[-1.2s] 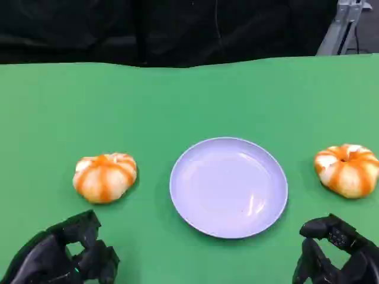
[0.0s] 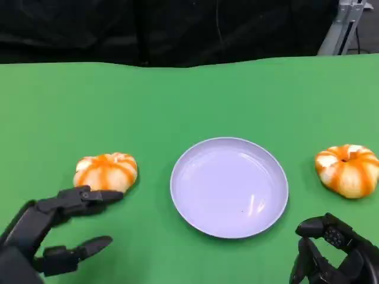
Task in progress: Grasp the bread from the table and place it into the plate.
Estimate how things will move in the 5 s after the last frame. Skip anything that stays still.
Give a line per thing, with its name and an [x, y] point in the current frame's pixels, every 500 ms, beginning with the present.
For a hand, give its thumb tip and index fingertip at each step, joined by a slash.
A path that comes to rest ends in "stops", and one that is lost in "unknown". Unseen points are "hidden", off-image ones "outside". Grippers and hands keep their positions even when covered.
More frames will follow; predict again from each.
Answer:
orange-striped bread roll: [105, 177] [105, 177] [105, 177] [106, 177] [107, 177] [108, 177] [109, 176] [118, 177] [143, 166] [183, 170] [208, 177]
left robot hand: [111, 239]/[122, 195] [103, 216]/[112, 154] [98, 206]/[110, 154] [100, 203]/[114, 158] [102, 202]/[116, 158] [104, 202]/[119, 159] [107, 201]/[119, 158] [117, 199]/[127, 164] [141, 190]/[151, 157] [178, 195]/[191, 160] [203, 201]/[217, 167]

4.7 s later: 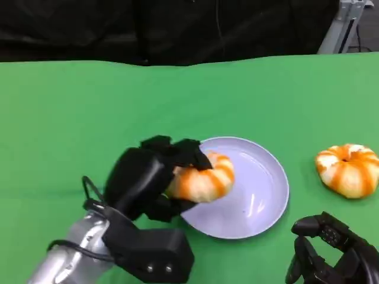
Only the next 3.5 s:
orange-striped bread roll: [201, 177] [213, 177] [221, 181] [222, 187] stops
left robot hand: [194, 203]/[208, 167] [209, 200]/[222, 166] [215, 203]/[227, 155] [218, 207]/[225, 144] [191, 196]/[203, 153] [136, 252]/[130, 210] [110, 278]/[90, 251] [103, 283]/[80, 263]

